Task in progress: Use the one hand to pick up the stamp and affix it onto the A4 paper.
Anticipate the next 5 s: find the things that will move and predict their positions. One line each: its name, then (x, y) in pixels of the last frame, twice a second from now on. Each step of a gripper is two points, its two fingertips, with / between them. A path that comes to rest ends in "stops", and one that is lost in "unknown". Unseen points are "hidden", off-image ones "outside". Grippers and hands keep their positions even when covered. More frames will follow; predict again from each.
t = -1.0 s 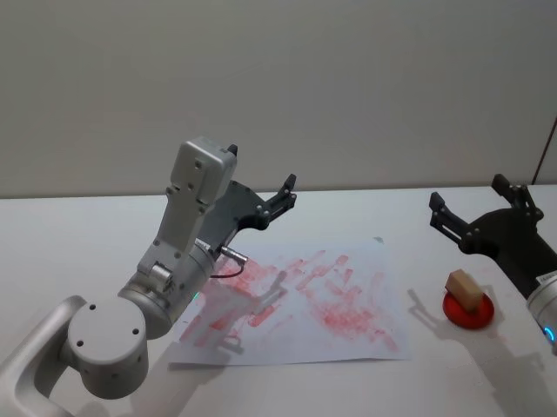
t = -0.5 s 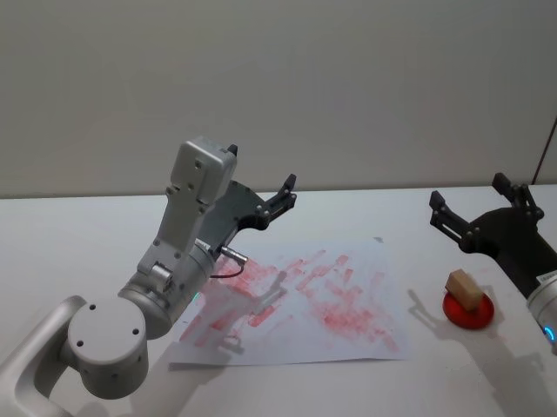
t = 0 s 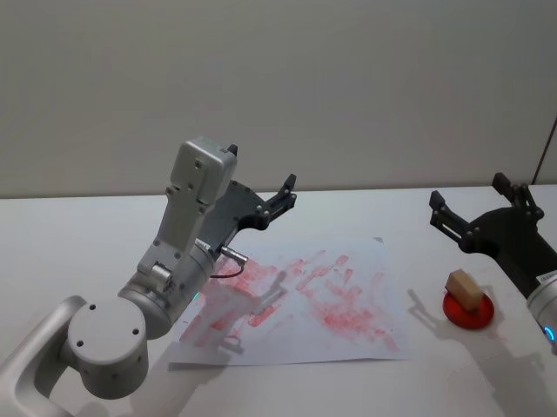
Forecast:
wooden stamp: (465, 290) (465, 290) (465, 290) (465, 290) (465, 290) (465, 290) (464, 290) (463, 290) (458, 281) (436, 259) (399, 252)
robot's right gripper: (434, 199)/(493, 181) (435, 199)/(493, 181) (441, 217)/(501, 200) (459, 264)/(518, 249) (457, 290)/(512, 275) (441, 296)/(493, 279) (439, 295)/(477, 281) (449, 291)/(463, 286) (450, 288)/(461, 284) (426, 254)/(437, 248) (385, 252)/(395, 246)

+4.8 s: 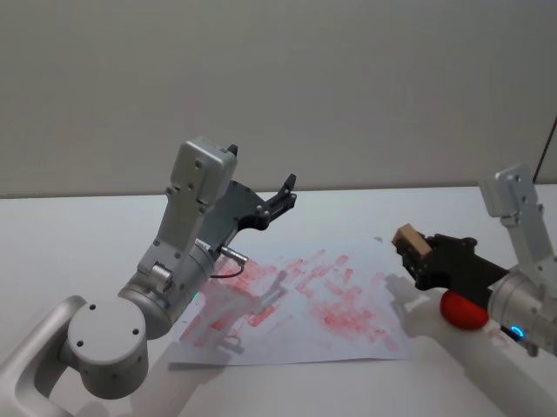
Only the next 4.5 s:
wooden stamp: (412, 244) (381, 263) (363, 286) (353, 285) (359, 249) (394, 248) (436, 258) (469, 270) (468, 288) (467, 299)
white paper with red marks: (290, 303) (290, 303) (285, 303) (279, 298) (279, 294) stops
robot's right gripper: (400, 246)/(411, 241) (371, 267)/(380, 261) (353, 297)/(361, 292) (344, 293)/(352, 287) (347, 253)/(355, 247) (390, 223)/(400, 217) (449, 247)/(460, 243) (457, 273)/(468, 269) (457, 293)/(468, 289) (449, 304)/(475, 294)

